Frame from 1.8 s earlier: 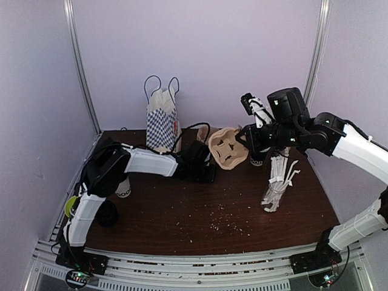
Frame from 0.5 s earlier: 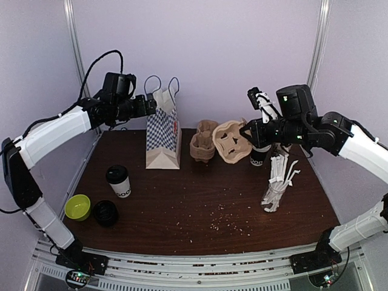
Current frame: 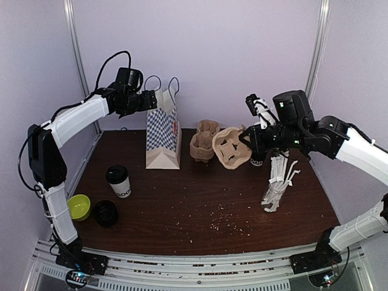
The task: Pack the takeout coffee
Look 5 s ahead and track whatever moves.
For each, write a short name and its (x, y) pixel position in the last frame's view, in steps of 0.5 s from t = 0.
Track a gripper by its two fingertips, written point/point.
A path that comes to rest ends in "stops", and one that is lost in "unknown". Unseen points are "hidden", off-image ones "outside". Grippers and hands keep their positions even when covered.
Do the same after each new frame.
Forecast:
blue checkered paper bag: (163, 130) (164, 131) (165, 130) (171, 136) (178, 152) (187, 168) (195, 185) (199, 193) stops
brown pulp cup carrier: (232, 147) (232, 147) (235, 144) (247, 132) (258, 114) (246, 114) (234, 114) (224, 122) (215, 137) (206, 152) (202, 153)
robot's left gripper: (139, 106)/(156, 102) (146, 112)/(157, 110) (153, 107)/(153, 107) (154, 110)/(154, 110) (158, 135)/(158, 135) (152, 141)/(152, 141) (170, 160)/(170, 160) (176, 161)/(176, 161) stops
robot's right gripper: (241, 137)/(245, 136) (241, 136)/(245, 135) (244, 135)/(247, 134) (255, 125)/(259, 124) (278, 91)/(281, 91) (267, 85)/(271, 85) (251, 91)/(253, 92) (223, 113)/(225, 113) (214, 131)/(217, 132) (208, 146)/(211, 146) (210, 125)/(213, 125)

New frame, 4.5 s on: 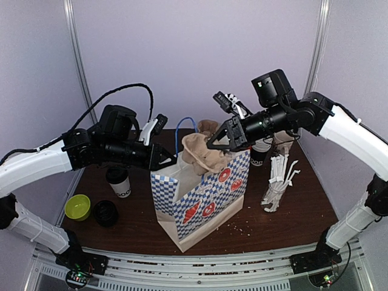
blue checkered paper bag: (199, 193) (199, 193) (199, 193) (199, 193) (199, 192) (198, 193) (197, 193) (197, 193) (197, 192) (194, 187) (193, 185)
brown pulp cup carrier: (206, 153) (202, 153) (199, 153) (198, 158) (200, 176) (198, 185) (197, 189) hidden hidden (199, 195) (199, 195)
robot's left gripper: (176, 162)/(176, 162) (176, 160)/(176, 160) (174, 158)/(174, 158) (173, 160)/(173, 160) (172, 160)/(172, 160) (173, 161)/(173, 161) (173, 162)/(173, 162) (173, 163)/(173, 163) (172, 162)/(172, 162) (168, 157)/(168, 157) (168, 158)/(168, 158)
robot's right gripper: (208, 146)/(211, 146) (209, 125)/(212, 126) (202, 136)/(205, 136) (205, 150)/(208, 149) (209, 165)/(212, 164) (201, 175)/(205, 173) (195, 180)/(203, 176) (187, 171)/(204, 166) (205, 137)/(226, 134) (213, 139)/(234, 131) (215, 146)/(228, 140)

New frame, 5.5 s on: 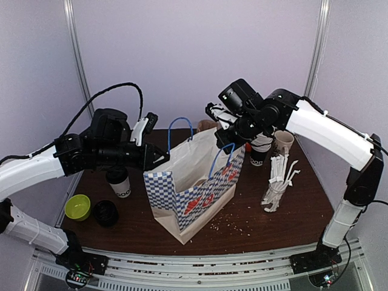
robot's left gripper: (167, 158)/(169, 158) (156, 152)/(172, 155) (126, 140)/(150, 143) (105, 148)/(130, 148) (97, 161)/(120, 159) (102, 173)/(124, 173) (104, 175)/(127, 174) (107, 171)/(129, 171) (106, 172)/(128, 173) (106, 173)/(128, 174) (109, 175)/(131, 176)
robot's right gripper: (220, 145)/(221, 144) (218, 142)/(218, 142) (214, 140)/(214, 139) (204, 144)/(219, 135) (217, 130)/(236, 122) (225, 137)/(244, 129) stops

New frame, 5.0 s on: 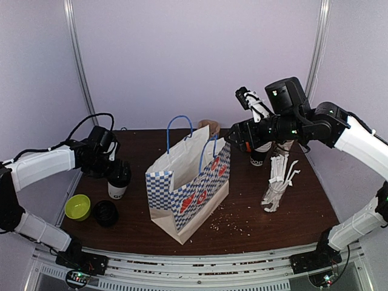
white coffee cup with black lid: (118, 183) (118, 182) (115, 175) (120, 189) (139, 218) (185, 229) (230, 240) (238, 238) stops
robot's left gripper: (109, 174)/(130, 175) (110, 175)/(128, 176) (106, 171)/(124, 171) (113, 176)/(128, 176) (129, 219)/(142, 225) (192, 226)/(210, 241) (236, 230)/(253, 246) (234, 219)/(251, 233) (231, 217)/(251, 234) (197, 206)/(217, 229) (152, 168)/(178, 183)
robot's right gripper: (226, 137)/(245, 130) (226, 137)/(245, 130) (226, 137)/(245, 130) (226, 137)/(245, 130) (233, 140)/(253, 134) (241, 143)/(261, 137) (260, 138)/(280, 134) (261, 150)/(281, 145) (256, 160)/(277, 153) (243, 210)/(261, 195) (231, 236)/(251, 216)

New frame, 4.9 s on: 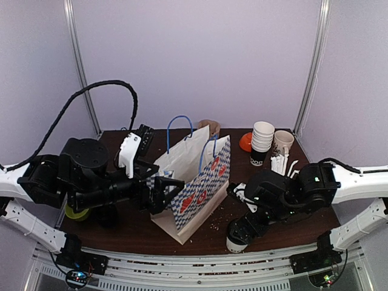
robot's left gripper: (158, 169)/(183, 185) (136, 165)/(162, 176) (134, 166)/(159, 177) (134, 167)/(158, 177) (133, 169)/(158, 179) (133, 170)/(158, 180) (130, 168)/(154, 177) (120, 163)/(146, 170) (122, 163)/(148, 170) (128, 165)/(156, 175) (128, 165)/(156, 175)
robot's right gripper: (232, 234)/(252, 215) (228, 240)/(249, 220) (226, 237)/(248, 217) (224, 239)/(246, 219) (226, 242)/(247, 222) (225, 245)/(246, 226) (225, 246)/(244, 227) (228, 241)/(247, 224) (234, 243)/(253, 225) (232, 234)/(254, 215) (235, 234)/(253, 218)

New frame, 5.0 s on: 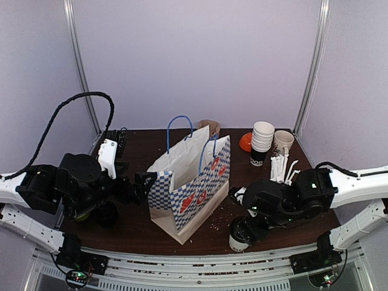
blue checkered paper bag: (188, 184) (188, 184) (188, 184) (188, 184) (188, 184) (188, 184) (188, 184) (188, 184) (187, 184) (183, 180) (165, 162)
white coffee cup with black lid: (241, 234) (239, 233) (240, 233) (239, 234) (238, 234) (239, 231) (251, 209) (265, 183) (271, 161) (261, 136) (251, 113)
robot's left gripper: (128, 165)/(156, 175) (128, 165)/(156, 175) (128, 165)/(155, 175) (128, 165)/(155, 175) (128, 165)/(155, 175) (125, 164)/(153, 172) (111, 132)/(140, 135) (150, 129)/(174, 138) (160, 136)/(172, 143) (176, 144)/(176, 144) (169, 120)/(169, 120)
robot's right gripper: (235, 235)/(253, 218) (234, 234)/(250, 219) (233, 234)/(251, 217) (234, 236)/(254, 217) (234, 237)/(252, 221) (237, 236)/(252, 221) (248, 209)/(263, 196) (274, 181)/(290, 169) (278, 160)/(295, 149) (264, 135)/(283, 124) (255, 107)/(276, 99)

